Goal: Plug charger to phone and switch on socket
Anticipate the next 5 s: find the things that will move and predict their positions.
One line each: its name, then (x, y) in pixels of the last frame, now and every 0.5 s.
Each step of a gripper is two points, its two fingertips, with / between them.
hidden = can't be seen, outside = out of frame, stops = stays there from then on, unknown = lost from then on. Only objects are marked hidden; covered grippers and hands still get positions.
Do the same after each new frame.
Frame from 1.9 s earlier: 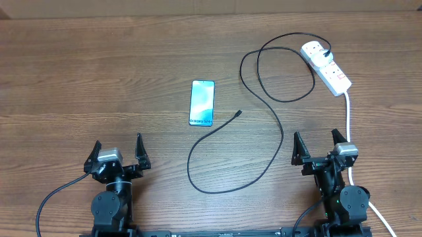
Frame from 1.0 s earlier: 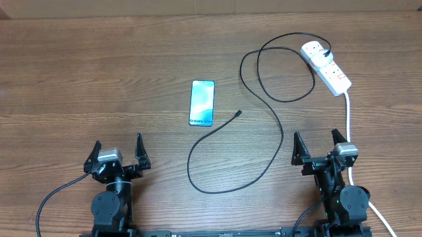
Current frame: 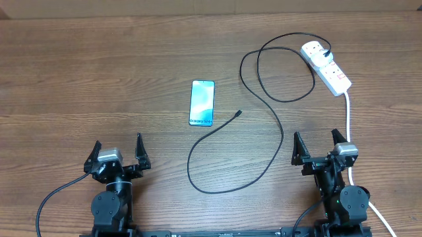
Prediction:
robot's left gripper: (102, 142)/(138, 136) (107, 141)/(142, 137) (125, 127)/(161, 141) (104, 121)/(149, 142) (129, 81)/(168, 91) (162, 80)/(203, 84) (180, 91)/(215, 89) (189, 97)/(219, 96) (186, 100)/(216, 99) (190, 102)/(218, 103) (186, 103)/(215, 104)

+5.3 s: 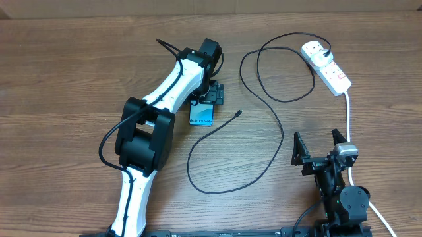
Galaxy smartphone with blue screen: (202, 103) (202, 103) (202, 103) (202, 104) (201, 105) (200, 107) (206, 107) (216, 82) (217, 66) stops
robot's left gripper: (189, 103)/(217, 103) (189, 103)/(217, 104) (189, 103)/(217, 104) (190, 103)/(215, 103) (191, 103)/(214, 104) (192, 106)/(211, 107) (196, 105)/(216, 104) (213, 92)/(225, 75) (215, 72)/(217, 48) stops
robot's right gripper: (298, 133)/(333, 130) (298, 134)/(333, 130) (298, 134)/(333, 130) (298, 133)/(333, 130) (298, 133)/(333, 130) (298, 133)/(333, 130) (298, 133)/(333, 130) (298, 133)/(333, 130) (298, 133)/(333, 130) (276, 147)/(301, 133) (279, 155)/(301, 136)

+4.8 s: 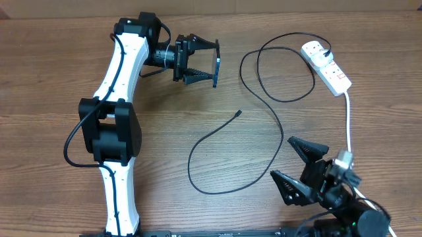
Galaxy smartphone with blue screen: (216, 63) (217, 66) (225, 74) (234, 80) (235, 80) (235, 80) (236, 80) (236, 80) (236, 80) (242, 69) (246, 61)
robot's left gripper: (215, 72)/(217, 49) (215, 73)/(218, 49) (221, 85)/(229, 63) (227, 88)/(236, 67) (229, 88)/(238, 67) (229, 87)/(238, 67) (230, 88)/(239, 67) (230, 88)/(239, 67) (230, 88)/(240, 66) (229, 85)/(240, 58) (222, 80)/(231, 54)
robot's right gripper: (274, 169)/(291, 138) (280, 124)/(307, 114) (233, 113)/(259, 111) (229, 89)/(252, 95) (227, 82)/(247, 88) (232, 81)/(245, 85) (234, 82)/(243, 84) (237, 83)/(242, 85) (239, 84)/(239, 84) (245, 81)/(245, 81) (242, 64)/(242, 64)

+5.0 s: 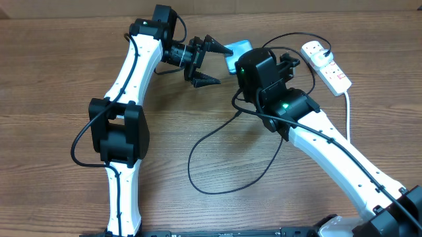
Galaxy smartphone with blue screen: (247, 60) (237, 71) (235, 72) (235, 72) (234, 72) (234, 72) (197, 64) (160, 56) (153, 65) stops
robot's left gripper: (222, 80)/(231, 54) (224, 75)/(230, 56) (227, 72)/(230, 60) (228, 69)/(229, 63) (228, 66)/(228, 66) (223, 68)/(223, 68) (197, 63)/(197, 63) (158, 48)/(158, 48) (152, 56)/(152, 56) stops
robot's right gripper: (244, 64)/(244, 64) (237, 77)/(237, 77) (234, 78)/(233, 78) (232, 75)/(232, 77) (230, 73)/(230, 75) (225, 66)/(228, 86) (231, 73)/(254, 87) (227, 103)/(248, 111) (236, 114)/(251, 123) (232, 114)/(244, 122) (235, 117)/(243, 123)

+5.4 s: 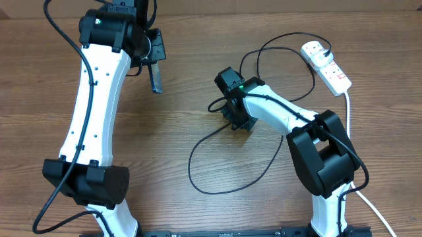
Galaxy smartphone with blue screen: (153, 65) (154, 65) (172, 52) (174, 34) (177, 32) (182, 35) (186, 38) stops
black charger cable: (265, 105) (265, 106) (263, 104) (259, 103) (257, 103) (256, 102) stops
robot's left gripper: (152, 56)/(152, 56) (152, 57)/(152, 57) (173, 47)/(173, 47) (168, 19)/(168, 19) (177, 21)/(177, 21) (180, 27)/(180, 27) (186, 28)/(186, 28) stops
robot's right gripper: (237, 119)/(240, 121) (238, 120)/(238, 120) (223, 101)/(223, 101) (196, 100)/(196, 100) (186, 107)/(186, 107) (192, 100)/(192, 100) (193, 98)/(193, 98) (191, 97)/(191, 97) (190, 99)/(190, 99) stops

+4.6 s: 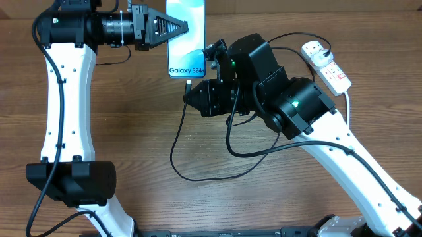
Galaxy smartphone with blue screen: (186, 37) (189, 38) (189, 40) (189, 40) (189, 40) (189, 41) (188, 42) (188, 45) (181, 50) (176, 63) (193, 82)
black charger cable: (255, 100) (255, 100) (255, 100) (255, 100) (255, 100) (255, 100) (255, 100) (255, 101) (253, 103) (251, 105) (253, 110)
robot's left gripper: (185, 28)/(185, 28) (188, 29)/(188, 29) (188, 30)/(188, 30) (188, 30)/(188, 30) (188, 31)/(188, 30) (188, 32)/(188, 32) (188, 33)/(188, 33) (188, 37)/(188, 37) (186, 41)/(186, 41) (177, 57)/(177, 57) (198, 80)/(198, 80)
robot's right gripper: (188, 99)/(188, 99) (187, 100)/(187, 100) (187, 100)/(187, 100) (188, 99)/(188, 99) (188, 100)/(188, 100) (188, 100)/(188, 100) (187, 100)/(187, 100) (187, 101)/(187, 101) (181, 96)/(205, 92) (214, 95)/(247, 98) (243, 87)/(277, 95)

